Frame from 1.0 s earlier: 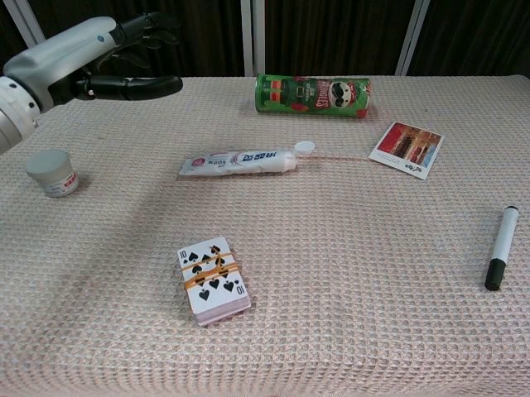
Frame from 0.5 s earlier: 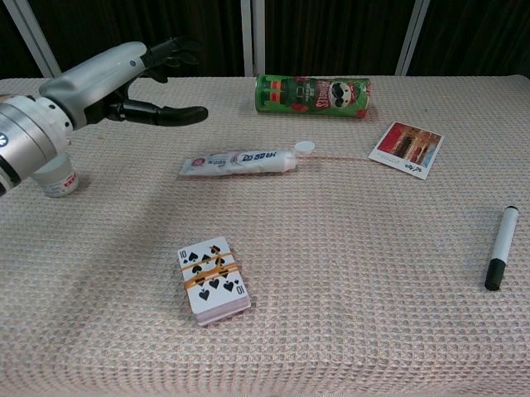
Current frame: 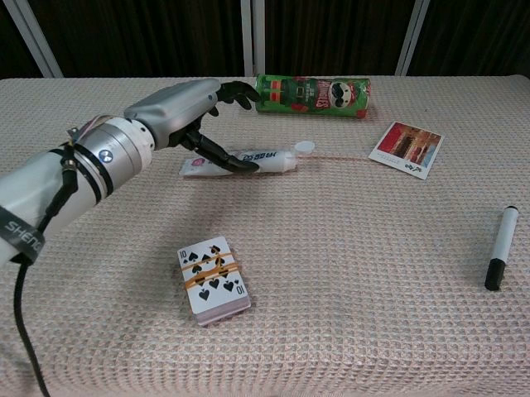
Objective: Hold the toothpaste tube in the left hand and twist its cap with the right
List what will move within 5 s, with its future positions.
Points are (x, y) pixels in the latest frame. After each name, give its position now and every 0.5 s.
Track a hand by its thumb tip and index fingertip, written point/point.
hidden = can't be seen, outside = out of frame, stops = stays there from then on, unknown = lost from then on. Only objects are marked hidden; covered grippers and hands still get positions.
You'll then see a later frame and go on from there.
white toothpaste tube with flip cap: (243, 162) (243, 162) (243, 162) (246, 161) (253, 156) (282, 118) (319, 97) (329, 75) (325, 60) (320, 47) (316, 37)
left robot hand: (258, 168)/(259, 99) (241, 174)/(247, 139) (235, 174)/(244, 151) (237, 174)/(245, 154) (247, 166)/(251, 148) (272, 132)/(275, 112) (303, 117)/(307, 91) (312, 97)/(314, 72) (309, 82)/(310, 55) (307, 65)/(306, 39) (304, 54)/(300, 28)

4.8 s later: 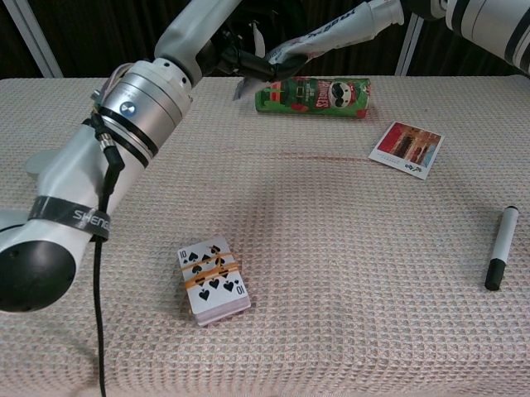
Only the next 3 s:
white toothpaste tube with flip cap: (320, 41) (310, 31) (307, 26) (303, 28) (273, 47) (243, 115) (229, 175)
left robot hand: (306, 58)/(303, 32) (301, 47)/(296, 22) (302, 39)/(294, 15) (307, 38)/(288, 17) (277, 58)/(256, 42) (251, 105)/(246, 62) (241, 142)/(251, 69)

